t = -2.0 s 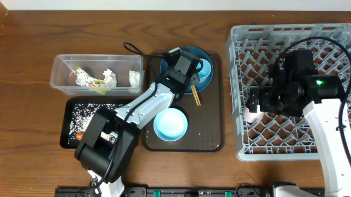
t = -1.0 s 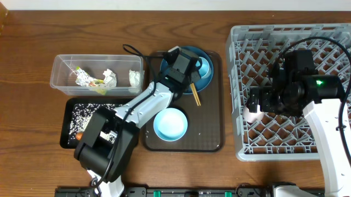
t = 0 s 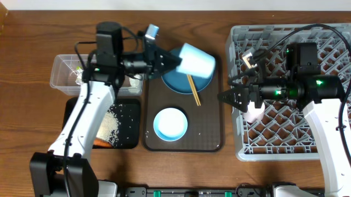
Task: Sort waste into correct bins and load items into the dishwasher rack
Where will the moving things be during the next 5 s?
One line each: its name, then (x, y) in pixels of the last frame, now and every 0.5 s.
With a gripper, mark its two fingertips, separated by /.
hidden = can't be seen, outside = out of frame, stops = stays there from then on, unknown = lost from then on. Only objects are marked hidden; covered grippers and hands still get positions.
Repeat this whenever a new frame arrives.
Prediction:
light blue cup: (196, 61) (208, 72) (212, 73) (212, 71) (228, 78) (251, 101) (265, 124) (264, 134) (264, 140) (264, 139) (260, 115)
left gripper: (183, 59)/(179, 65) (196, 68)/(192, 72) (199, 71)/(196, 76) (195, 71)/(193, 79) (193, 69)/(191, 75) (193, 67)/(191, 70) stops
right gripper: (218, 97)/(228, 80) (215, 94)/(229, 74) (214, 88)/(229, 69) (215, 82)/(230, 65) (228, 85)/(239, 73) (250, 105)/(255, 95) (262, 127)/(265, 117) (261, 134)/(265, 124) (261, 140)/(264, 130) (261, 139)/(264, 129) (258, 119)/(262, 108)

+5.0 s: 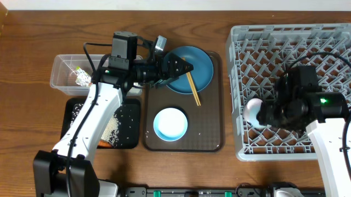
light blue cup: (260, 115) (264, 96) (261, 73) (256, 71) (254, 74) (253, 74) (252, 77) (251, 82) (251, 85) (251, 85) hidden
right gripper: (258, 119)/(262, 108) (261, 101)/(263, 90) (259, 79)/(261, 66) (254, 75)/(256, 64) (252, 77)/(254, 66) (250, 78)/(252, 66) (249, 79)/(250, 66) (248, 79)/(249, 63) (244, 76)/(246, 57) (225, 81)/(230, 63) (212, 99)/(216, 79)

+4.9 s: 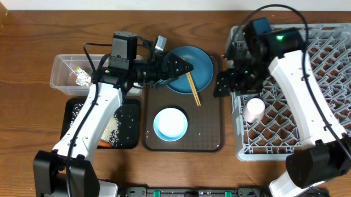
left gripper: (193, 67)/(191, 70) (193, 67)/(191, 70) (169, 49)/(161, 62) (109, 34)/(106, 57) (99, 38)/(99, 62) stops
right gripper: (216, 96)/(220, 76) (200, 110)/(199, 90) (192, 117)/(189, 97) (179, 121)/(173, 104) (162, 136)/(153, 125) (159, 147)/(149, 138) (161, 150)/(151, 141) (162, 150)/(152, 141) (163, 151)/(153, 142) (164, 152)/(155, 143) (163, 150)/(156, 144)

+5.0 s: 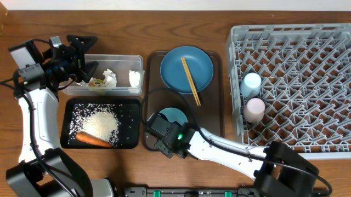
light blue bowl: (171, 124) (178, 125) (203, 93) (228, 61) (256, 31) (243, 33) (243, 36) (253, 39) (263, 43) (270, 44) (267, 50)
right gripper: (163, 150)/(156, 144) (163, 144)/(160, 141) (192, 110)/(192, 106) (221, 75)/(224, 71) (252, 41)/(256, 37) (244, 41)/(247, 38) (246, 43)/(249, 40) (255, 47)/(259, 44) (265, 50)/(269, 47) (274, 53)/(278, 49) (278, 55)/(282, 49)

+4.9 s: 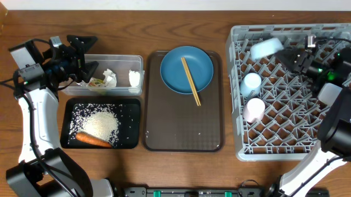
light blue bowl: (267, 49) (269, 55) (269, 57) (269, 57) (269, 57) (268, 61) stops
right gripper: (275, 55)/(280, 50) (286, 53)/(291, 48) (290, 48)/(295, 43) (291, 37)/(293, 32) (278, 32)/(277, 26) (268, 51)/(269, 45) (246, 59)/(244, 50) (219, 66)/(212, 54) (193, 83)/(187, 72) (193, 84)/(187, 75) (194, 81)/(189, 75)

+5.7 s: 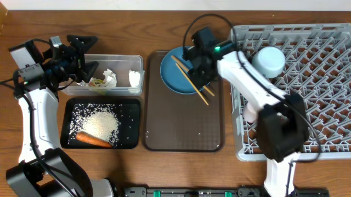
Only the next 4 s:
wooden chopstick: (192, 76) (259, 75) (309, 78) (298, 82) (298, 83) (295, 87) (290, 95) stops
right gripper: (195, 77)/(191, 74) (258, 79)/(258, 77) (307, 82)/(310, 80) (297, 84)/(300, 83) (296, 84)/(299, 83) (294, 85)/(301, 82) (286, 83)/(296, 80) (265, 79)/(273, 75) (213, 82)/(221, 77)

